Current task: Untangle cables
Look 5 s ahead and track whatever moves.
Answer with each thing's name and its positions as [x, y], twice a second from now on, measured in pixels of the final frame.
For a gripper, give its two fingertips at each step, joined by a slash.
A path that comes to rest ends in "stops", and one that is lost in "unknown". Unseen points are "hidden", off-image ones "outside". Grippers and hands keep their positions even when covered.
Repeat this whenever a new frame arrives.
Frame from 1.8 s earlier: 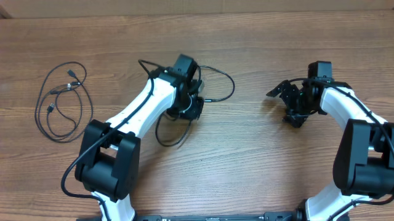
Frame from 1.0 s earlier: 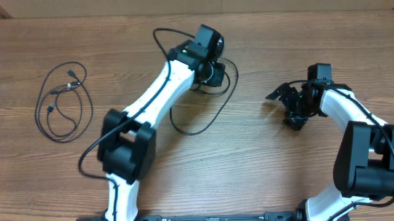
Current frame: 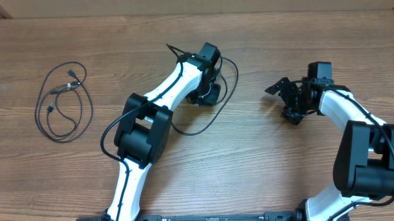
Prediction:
black cable with silver plug: [204, 98] [199, 113] [198, 116] [198, 118] [199, 119] stops
robot's left gripper: [204, 105]/[211, 107] [194, 117]/[213, 124] [207, 113]/[226, 121] [222, 115]/[233, 119] [226, 119]/[230, 119] [227, 120]/[229, 120] [227, 120]/[234, 121] stops

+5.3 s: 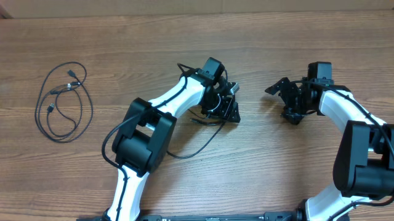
black cable with silver plug: [199, 122] [199, 122] [199, 122] [199, 122] [199, 122] [199, 122] [199, 123] [198, 124] [191, 117] [146, 104] [84, 107]
robot's left gripper: [226, 119]/[239, 121] [226, 119]/[238, 120] [225, 119]/[236, 120] [223, 119]/[231, 120] [217, 117]/[220, 117] [217, 117]/[229, 118] [231, 124]/[236, 125] [230, 129]/[230, 129] [226, 98]/[226, 98] [142, 65]/[142, 65] [63, 88]/[63, 88]

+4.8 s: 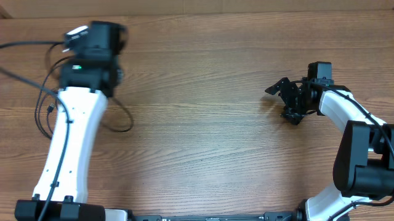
black cable with silver plug: [94, 103] [70, 115] [63, 109] [66, 110] stops
robot's left gripper: [87, 73]/[87, 73] [52, 96]/[52, 96] [44, 83]/[44, 83] [50, 92]/[55, 88] [78, 94]/[90, 81] [108, 107]/[129, 90] [148, 115]/[173, 103] [169, 107]/[195, 98] stops

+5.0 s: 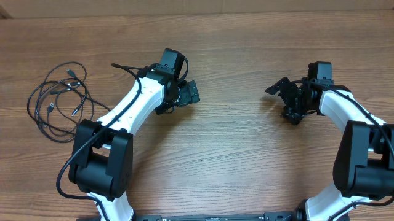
robot's left gripper: [169, 107]/[195, 98] [169, 107]/[195, 98] [169, 107]/[195, 98] [169, 107]/[195, 98] [169, 107]/[195, 98] [169, 107]/[195, 98] [169, 107]/[195, 98] [169, 107]/[195, 98] [170, 105]/[196, 96] [173, 89]/[202, 81] [158, 92]/[188, 83]

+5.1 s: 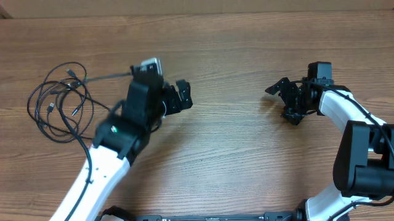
robot's left gripper: [157, 91]/[187, 83] [147, 106]/[171, 101] [129, 124]/[149, 115] [114, 138]/[137, 128] [112, 131]/[142, 129] stops
robot's right gripper: [268, 92]/[283, 113] [268, 92]/[282, 113] [268, 92]/[282, 113] [268, 92]/[282, 113] [268, 92]/[282, 113] [268, 92]/[282, 113] [268, 92]/[282, 113] [268, 92]/[282, 113] [268, 92]/[282, 113] [268, 92]/[282, 113] [285, 84]/[299, 107]

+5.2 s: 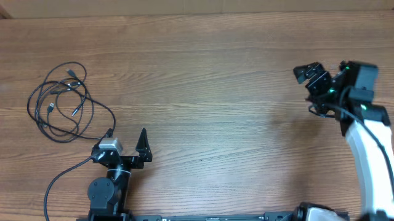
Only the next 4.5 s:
robot's right gripper: [296, 70]/[311, 93] [297, 64]/[314, 84] [295, 66]/[311, 86] [282, 92]/[300, 106] [273, 115]/[291, 123] [267, 135]/[285, 142] [263, 142]/[281, 151] [264, 147]/[282, 156] [266, 147]/[283, 153] [268, 144]/[285, 148]

